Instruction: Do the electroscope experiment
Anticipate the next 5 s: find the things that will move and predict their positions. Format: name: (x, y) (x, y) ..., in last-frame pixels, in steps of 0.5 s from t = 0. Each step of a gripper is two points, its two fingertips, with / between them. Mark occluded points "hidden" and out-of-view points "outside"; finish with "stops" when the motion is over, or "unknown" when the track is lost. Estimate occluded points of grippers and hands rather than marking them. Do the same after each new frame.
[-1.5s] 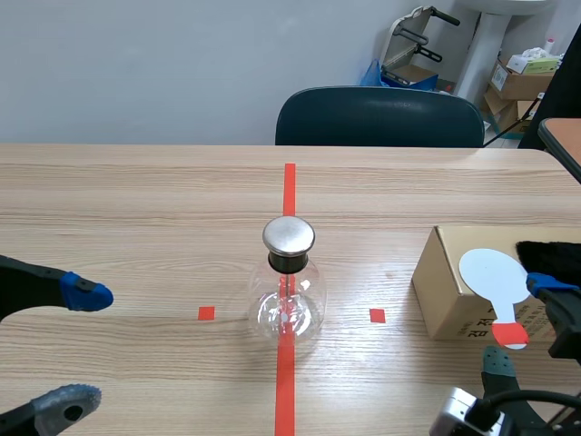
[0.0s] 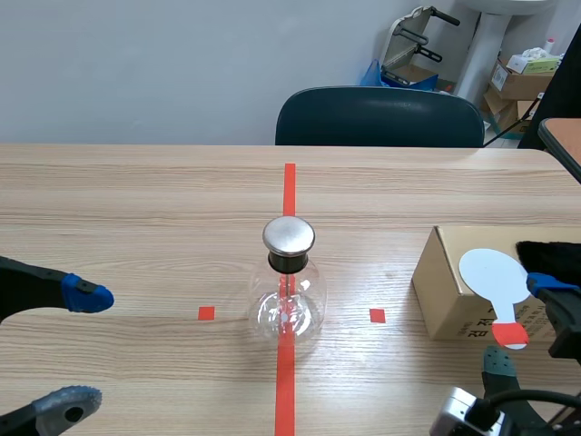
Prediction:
robot's left gripper: (110, 301)/(100, 376) (110, 301)/(100, 376) (110, 301)/(100, 376) (110, 301)/(100, 376) (110, 301)/(100, 376) (110, 301)/(100, 376) (122, 298)/(120, 367) (131, 233)/(156, 270) (44, 225)/(81, 252) outside/(41, 223) (20, 208)/(63, 236)
robot's right gripper: (492, 354)/(541, 292) (492, 354)/(542, 292) (492, 354)/(542, 292) (492, 354)/(542, 292) (492, 354)/(542, 292) (492, 354)/(542, 292) (500, 405)/(548, 341) outside (532, 257)/outside (473, 193)/(550, 121) (447, 228)/(529, 180)

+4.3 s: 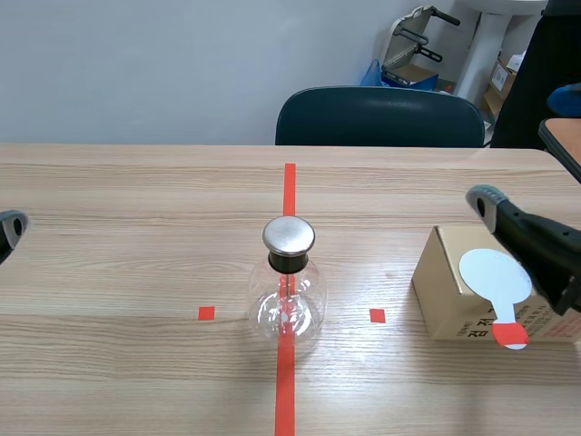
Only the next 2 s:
robot's left gripper: outside/(24, 214) (4, 205)/(51, 231) (24, 211)/(66, 239) stops
robot's right gripper: (494, 191)/(575, 110) (453, 213)/(534, 161) (446, 231)/(528, 181) (446, 229)/(528, 178) (447, 227)/(529, 176)

